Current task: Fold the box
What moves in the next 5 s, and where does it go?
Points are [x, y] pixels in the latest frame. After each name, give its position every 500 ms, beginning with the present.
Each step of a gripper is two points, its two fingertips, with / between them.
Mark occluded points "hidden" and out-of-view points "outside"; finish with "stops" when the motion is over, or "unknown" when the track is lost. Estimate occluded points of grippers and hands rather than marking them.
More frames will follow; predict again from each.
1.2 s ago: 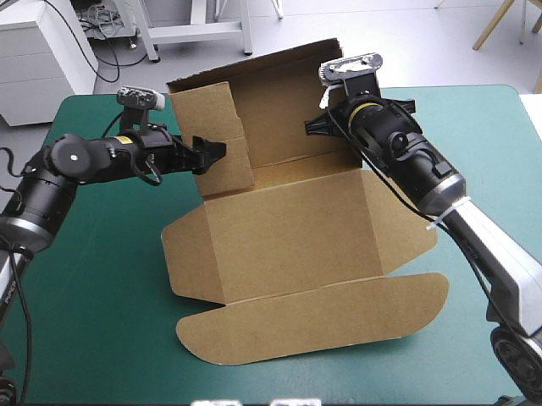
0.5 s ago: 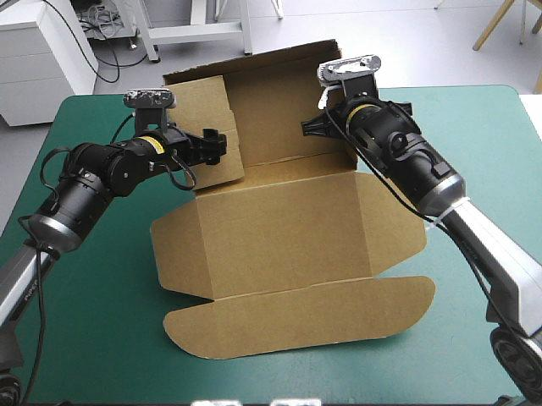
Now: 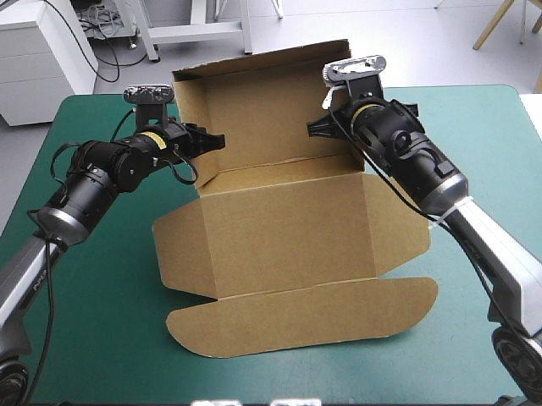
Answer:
brown cardboard box: [286, 206] [290, 220] [292, 256] [294, 278] [295, 277] stops
left gripper: [188, 128]/[196, 130] [195, 140]/[202, 142] [210, 176]/[217, 177] [220, 198]/[227, 199] [215, 202]/[238, 206] [208, 181]/[240, 187] [153, 171]/[188, 176] [98, 161]/[135, 165] [48, 165]/[87, 170] [43, 238]/[82, 243] [38, 261]/[78, 266]
right gripper: [346, 118]/[355, 116] [353, 131]/[361, 130] [355, 173]/[363, 172] [357, 200]/[364, 199] [334, 207]/[371, 203] [329, 196]/[375, 192] [336, 187]/[382, 183] [343, 178]/[390, 173] [346, 172]/[392, 167] [338, 196]/[372, 191] [343, 197]/[369, 192]

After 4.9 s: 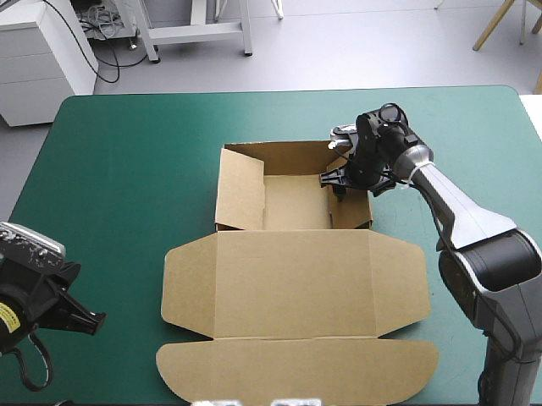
brown cardboard box: [295, 277] [317, 267] [429, 210] [457, 216] [459, 214] stops
left gripper: [38, 261]/[78, 266] [38, 261]/[78, 266] [35, 258]/[74, 264] [34, 251]/[73, 256] [33, 251]/[72, 256] [32, 251]/[71, 256] [67, 279]/[80, 284] [90, 286]/[97, 289] [97, 296]/[104, 299] [87, 305]/[95, 307] [91, 308]/[98, 310]
right gripper: [340, 200]/[369, 195] [360, 179]/[368, 177] [507, 145]/[515, 147] [535, 160]/[540, 169] [503, 135]/[531, 139] [471, 109]/[521, 109] [440, 185]/[476, 182] [438, 242]/[471, 240] [456, 266]/[463, 265] [463, 287]/[472, 284] [467, 291]/[475, 288]

